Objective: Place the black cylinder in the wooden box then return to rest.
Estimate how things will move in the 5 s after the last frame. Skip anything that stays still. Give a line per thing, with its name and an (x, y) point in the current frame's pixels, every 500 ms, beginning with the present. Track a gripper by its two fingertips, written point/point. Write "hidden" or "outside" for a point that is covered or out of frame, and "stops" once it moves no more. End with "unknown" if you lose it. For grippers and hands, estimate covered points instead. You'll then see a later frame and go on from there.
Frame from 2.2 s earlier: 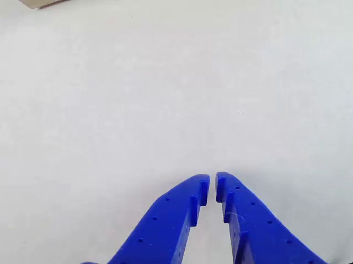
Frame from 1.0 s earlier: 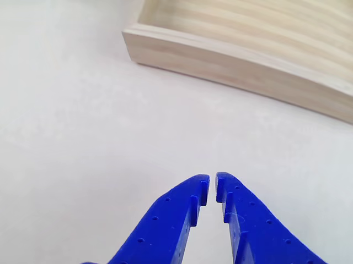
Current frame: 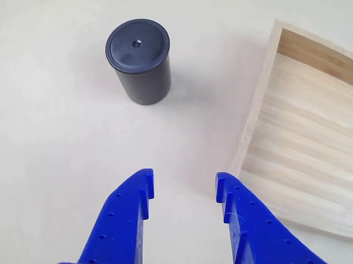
black cylinder: (141, 62) (139, 110) (142, 141) (152, 162) (157, 174) (163, 187) (169, 191) (172, 190) stops
blue gripper: (149, 170)/(220, 174) (106, 170)/(220, 174) (95, 171)/(220, 174) (95, 171)/(220, 174) (95, 171)/(220, 174) (100, 171)/(220, 174) (113, 170)/(222, 174) (119, 170)/(223, 174) stops

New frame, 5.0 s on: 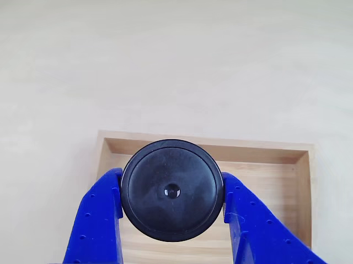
black cylinder: (172, 190) (172, 190) (172, 190) (172, 190) (171, 190) (161, 190) (154, 189) (163, 184) (179, 175) (177, 119) (175, 63)
blue gripper: (119, 170)/(223, 174) (119, 170)/(223, 174) (119, 170)/(223, 174) (119, 170)/(223, 174) (119, 170)/(223, 174) (108, 170)/(221, 174) (95, 171)/(220, 174) (90, 171)/(220, 174) (89, 172)/(220, 174) (124, 173)/(220, 174) (159, 173)/(220, 174)

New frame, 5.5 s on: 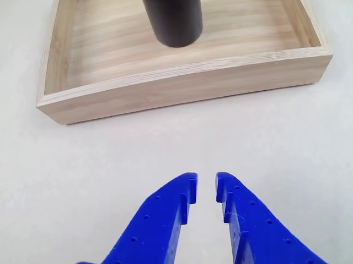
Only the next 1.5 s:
blue gripper: (194, 174)/(220, 174) (206, 176)/(220, 174) stops

